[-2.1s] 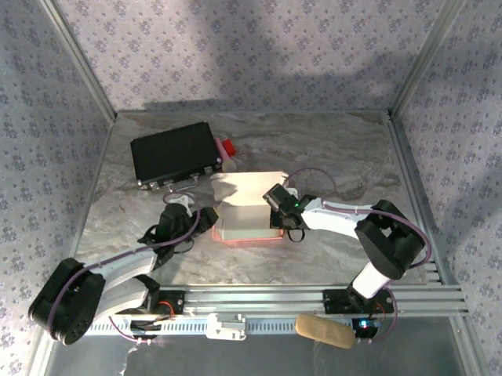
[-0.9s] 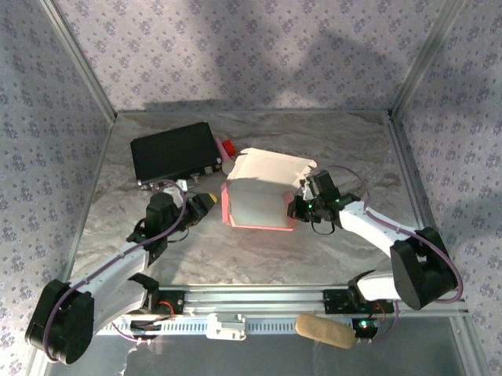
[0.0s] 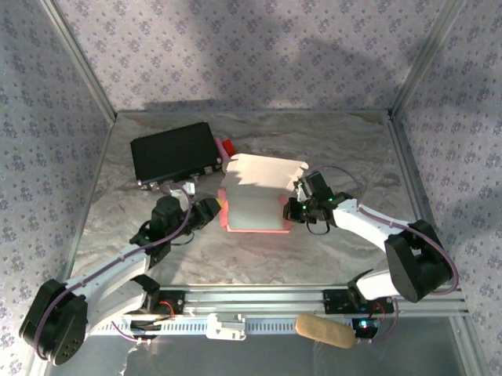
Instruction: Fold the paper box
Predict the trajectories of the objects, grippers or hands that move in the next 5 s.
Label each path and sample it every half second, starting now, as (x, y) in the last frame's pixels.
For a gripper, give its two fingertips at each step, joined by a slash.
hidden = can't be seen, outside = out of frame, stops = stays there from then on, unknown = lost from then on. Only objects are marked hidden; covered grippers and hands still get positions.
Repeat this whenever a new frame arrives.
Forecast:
pink and cream paper box: (260, 193) (252, 203) (245, 210) (241, 214) stops
robot's left gripper: (219, 207)/(222, 203) (218, 219)/(223, 216) (217, 229)/(222, 228) (214, 232)/(220, 231) (213, 236)/(220, 235) (214, 237)/(221, 236) (213, 239)/(219, 239) (217, 238)/(217, 238) (218, 241)/(219, 241) (216, 238)/(217, 238) (213, 237)/(218, 238)
robot's right gripper: (284, 214)/(285, 214) (281, 217)/(281, 217) (277, 221)/(277, 221) (276, 222)/(276, 222) stops

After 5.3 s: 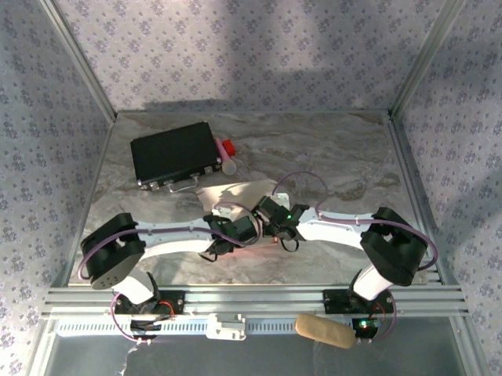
robot's left gripper: (207, 236)/(223, 238) (210, 232)/(226, 232) (193, 232)/(201, 229) (204, 230)/(211, 227) (212, 230)/(218, 228) stops

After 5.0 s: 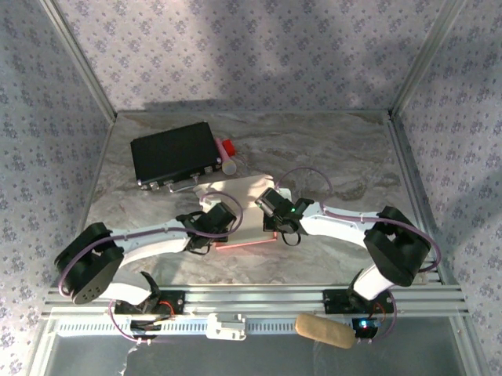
pink and cream paper box: (238, 211) (238, 210) (238, 210) (238, 211) (238, 211) (238, 211) (240, 210) (247, 202) (252, 198) (252, 201) (245, 208)
robot's left gripper: (215, 229)/(220, 229) (215, 228)/(216, 228) (215, 229)/(216, 229) (214, 228)/(214, 228) (211, 227)/(222, 229) (210, 227)/(226, 228) (199, 226)/(207, 224) (209, 222)/(213, 220) (210, 210)/(215, 206) (216, 210)/(218, 208) (217, 225)/(221, 223)

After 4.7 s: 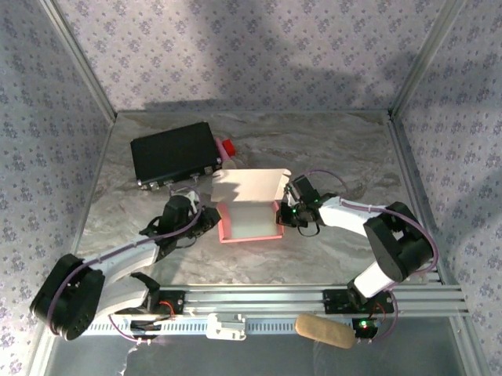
pink and cream paper box: (250, 204) (242, 211) (239, 212) (242, 210) (240, 210) (240, 211) (239, 212) (237, 212) (236, 212) (241, 204) (245, 195)
robot's left gripper: (219, 216)/(221, 215) (216, 229)/(220, 227) (214, 235)/(220, 233) (214, 235)/(221, 233) (214, 230)/(217, 228) (215, 233)/(216, 233) (214, 231)/(215, 231) (209, 227)/(222, 227) (205, 224)/(220, 222) (197, 224)/(204, 221) (203, 215)/(210, 212)
robot's right gripper: (277, 220)/(278, 220) (274, 220)/(275, 220) (273, 221)/(273, 221) (273, 221)/(273, 221) (272, 220)/(272, 220) (273, 221)/(273, 221) (272, 223)/(272, 223) (269, 222)/(269, 222) (268, 223)/(268, 223) (271, 220)/(271, 220) (271, 215)/(272, 215)

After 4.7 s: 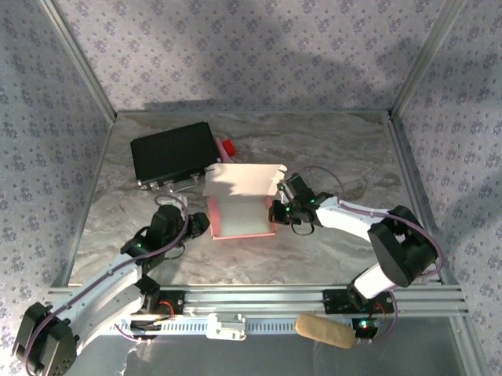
pink and cream paper box: (244, 200) (246, 191) (247, 189) (247, 187) (244, 192) (240, 197) (235, 204) (231, 211) (232, 210) (231, 208) (229, 205)
robot's left gripper: (201, 221)/(207, 218) (204, 210)/(211, 206) (207, 208)/(215, 202) (210, 206)/(215, 202) (209, 212)/(212, 210) (209, 218)/(210, 218) (208, 224)/(208, 224) (208, 232)/(208, 232) (209, 229)/(212, 229) (210, 229)/(210, 229) (205, 225)/(205, 225)

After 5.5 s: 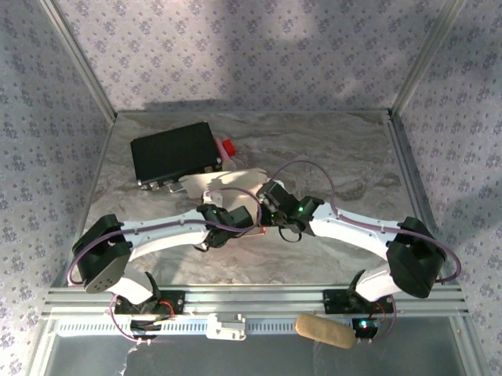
robot's left gripper: (200, 219)/(200, 219) (203, 227)/(203, 227) (207, 229)/(210, 229) (206, 231)/(212, 231) (209, 230)/(209, 230) (205, 229)/(210, 230) (204, 225)/(221, 226) (207, 223)/(227, 224) (202, 228)/(226, 231) (204, 222)/(232, 222) (190, 208)/(213, 204)
robot's right gripper: (263, 214)/(263, 214) (263, 217)/(263, 217) (266, 218)/(266, 218) (266, 218)/(267, 218) (266, 218)/(267, 218) (267, 218)/(267, 218) (266, 218)/(266, 218) (268, 219)/(268, 219) (267, 217)/(267, 217) (267, 215)/(268, 215) (268, 219)/(272, 219)

